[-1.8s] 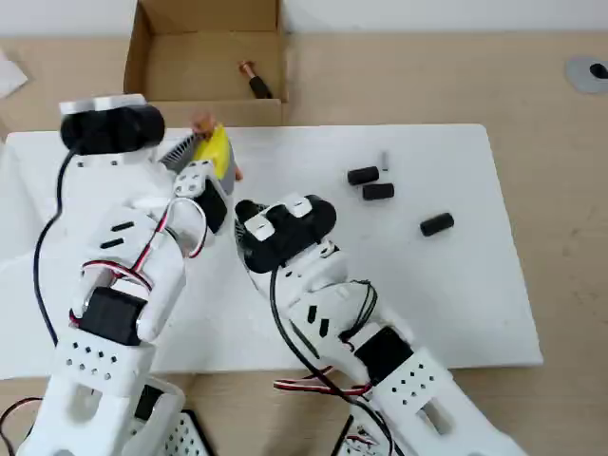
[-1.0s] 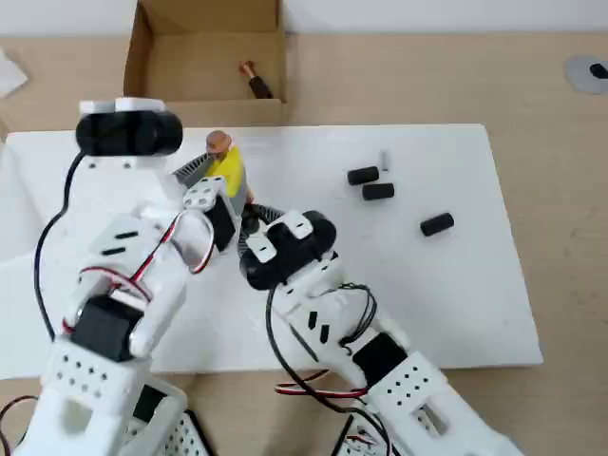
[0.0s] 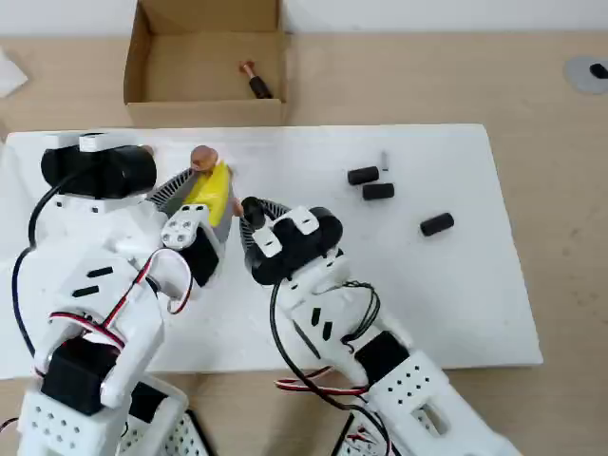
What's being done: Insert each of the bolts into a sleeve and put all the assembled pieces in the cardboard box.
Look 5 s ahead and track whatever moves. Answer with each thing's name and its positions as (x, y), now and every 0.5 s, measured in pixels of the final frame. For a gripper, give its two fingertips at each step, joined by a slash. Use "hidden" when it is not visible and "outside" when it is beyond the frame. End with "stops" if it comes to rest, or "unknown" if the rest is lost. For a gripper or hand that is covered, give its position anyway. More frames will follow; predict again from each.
copper bolt: (219, 184) (230, 191) (235, 190) (236, 188) stops
left gripper: (196, 170)/(221, 163) (207, 176)/(232, 170) (212, 175)/(237, 170) (213, 172)/(238, 167) (213, 171)/(238, 166) (214, 170)/(239, 165) (219, 173)/(244, 168) (219, 175)/(244, 171) (216, 173)/(241, 169) stops

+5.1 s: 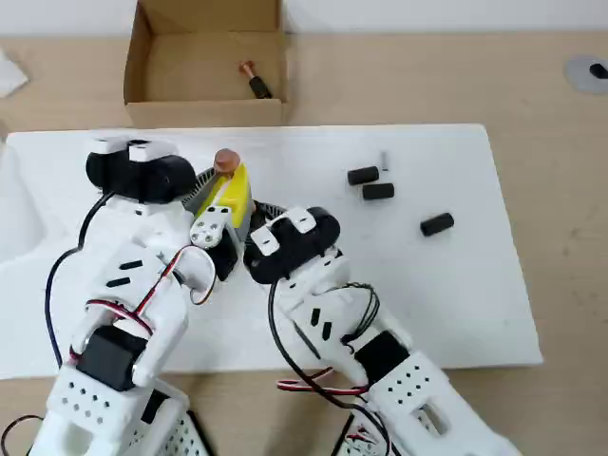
copper bolt: (239, 187) (242, 192) (248, 209) hidden hidden (255, 81) hidden hidden hidden (247, 83) (248, 83)
black sleeve: (255, 215) (254, 216) (255, 220) hidden hidden hidden hidden hidden hidden (244, 93) (244, 93)
left gripper: (218, 169)/(242, 164) (220, 174)/(246, 170) (221, 186)/(259, 184) (156, 173)/(179, 171) (91, 160)/(99, 159) (109, 190)/(117, 190) (119, 206)/(126, 206) (120, 206)/(131, 205) (119, 195)/(144, 188) (118, 172)/(144, 162) (123, 178)/(147, 172)
right gripper: (243, 219)/(262, 203) (242, 219)/(261, 204) (243, 220)/(264, 205) (263, 193)/(283, 181) (283, 166)/(302, 157) (250, 91)/(268, 83) (241, 89)/(259, 85) (240, 95)/(263, 85) (245, 90)/(285, 63) (282, 83)/(315, 69) (334, 94)/(364, 82)

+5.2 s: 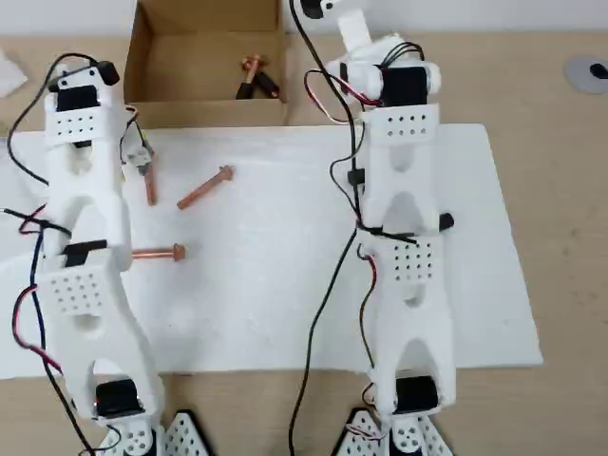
copper bolt: (148, 175) (147, 175) (147, 174) (143, 168) (136, 154) (140, 149) (141, 168) (143, 186) (144, 197) (145, 197) (148, 200)
left gripper: (123, 178)/(146, 172) (132, 178)/(152, 173) (139, 177)/(156, 173) (136, 167)/(150, 163) (130, 151)/(144, 147) (133, 147)/(148, 142) (135, 168)/(153, 163) (137, 189)/(157, 185) (139, 201)/(160, 198) stops
right gripper: (346, 95)/(376, 84) (346, 95)/(376, 84) (346, 95)/(376, 84) (346, 100)/(377, 88) (344, 123)/(380, 114) (341, 156)/(383, 152) (343, 160)/(383, 154) (345, 163)/(383, 156) (346, 163)/(383, 156) stops

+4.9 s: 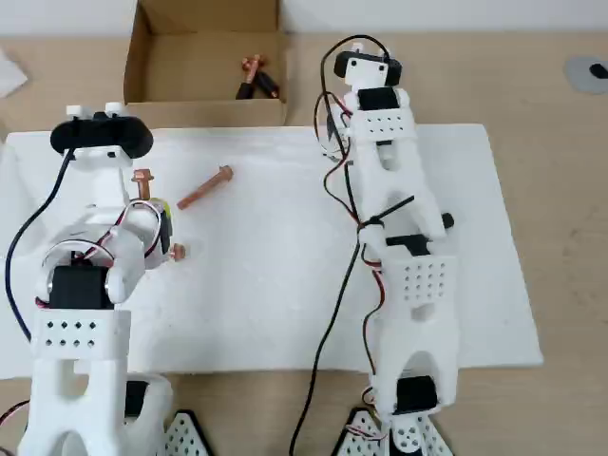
copper bolt: (145, 199) (156, 204) (167, 209) (174, 209) stops
copper bolt: (152, 253) (151, 262) (150, 272) (128, 303) (96, 327) (85, 331) stops
black sleeve: hidden hidden (300, 41) (299, 35) (299, 39) (302, 56) (306, 78) (311, 107) (315, 122) stops
black sleeve: hidden hidden (378, 191) (378, 191) (378, 180) (375, 175) (374, 182) (374, 186) (375, 187) (374, 183) hidden
left gripper: (140, 203)/(160, 199) (140, 204)/(160, 203) (141, 206)/(161, 207) (142, 204)/(161, 207) (144, 204)/(162, 208) (150, 209)/(168, 213) (154, 212)/(171, 216) (154, 212)/(171, 216) (154, 212)/(171, 216) (154, 212)/(171, 216) (157, 207)/(175, 209)
right gripper: (349, 158)/(382, 152) (349, 167)/(385, 158) (349, 177)/(388, 165) (363, 182)/(398, 175) (368, 180)/(397, 174) (367, 171)/(400, 162) (363, 171)/(397, 164) (361, 175)/(393, 170) (362, 177)/(395, 172) (366, 176)/(394, 177) (358, 162)/(383, 163)

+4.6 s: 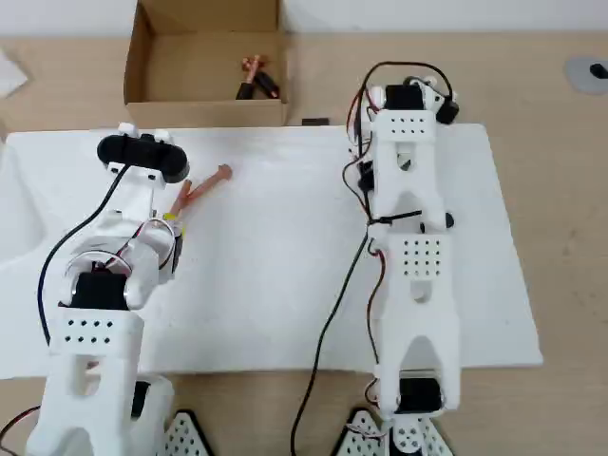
copper bolt: (176, 209) (176, 209) (176, 209) (177, 210) (177, 213) (149, 215) (124, 216) hidden (128, 220) hidden hidden
black sleeve: (373, 182) hidden hidden hidden hidden hidden hidden hidden (360, 130) stops
left gripper: (154, 212)/(171, 216) (158, 206)/(176, 207) (161, 199)/(182, 199) (165, 199)/(187, 197) (167, 206)/(188, 204) (142, 206)/(162, 204) (118, 195)/(142, 195) (169, 184)/(192, 190) (205, 173)/(225, 181) (217, 170)/(234, 177) (215, 166)/(231, 174)
right gripper: (367, 176)/(393, 178) (355, 159)/(381, 159) (344, 142)/(368, 140) (337, 132)/(361, 129) (337, 132)/(361, 129) (337, 132)/(361, 129) (337, 132)/(361, 129) (343, 129)/(367, 128) (350, 126)/(374, 128) stops

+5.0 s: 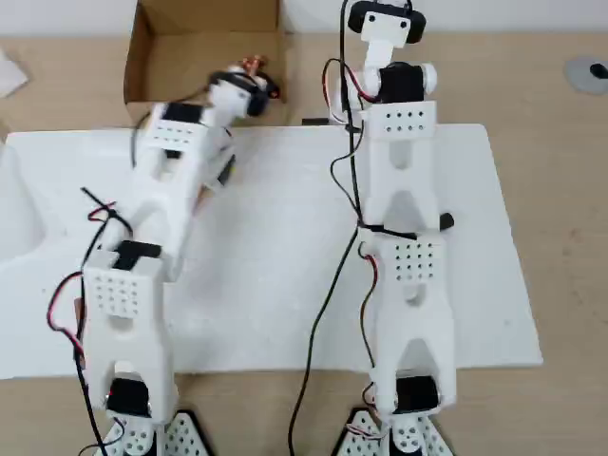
copper bolt: (212, 184) (177, 162) (154, 156) (176, 198) (209, 161) (242, 177) (254, 190) (263, 195) (270, 198) stops
black sleeve: (360, 130) hidden hidden (349, 238) (316, 210) (286, 225) (283, 229) stops
left gripper: (215, 166)/(231, 174) (168, 138)/(187, 139) (135, 130)/(156, 126) (156, 178)/(180, 175) (186, 136)/(210, 133) (221, 153)/(245, 151) (233, 166)/(258, 167) (242, 171)/(266, 173) (250, 174)/(274, 177) (257, 176)/(280, 180) (256, 174)/(280, 179)
right gripper: (352, 124)/(375, 128) (345, 132)/(367, 131) (338, 160)/(361, 154) (333, 236)/(357, 229) (303, 214)/(326, 202) (273, 228)/(296, 214) (270, 232)/(292, 217) (272, 234)/(293, 218) stops

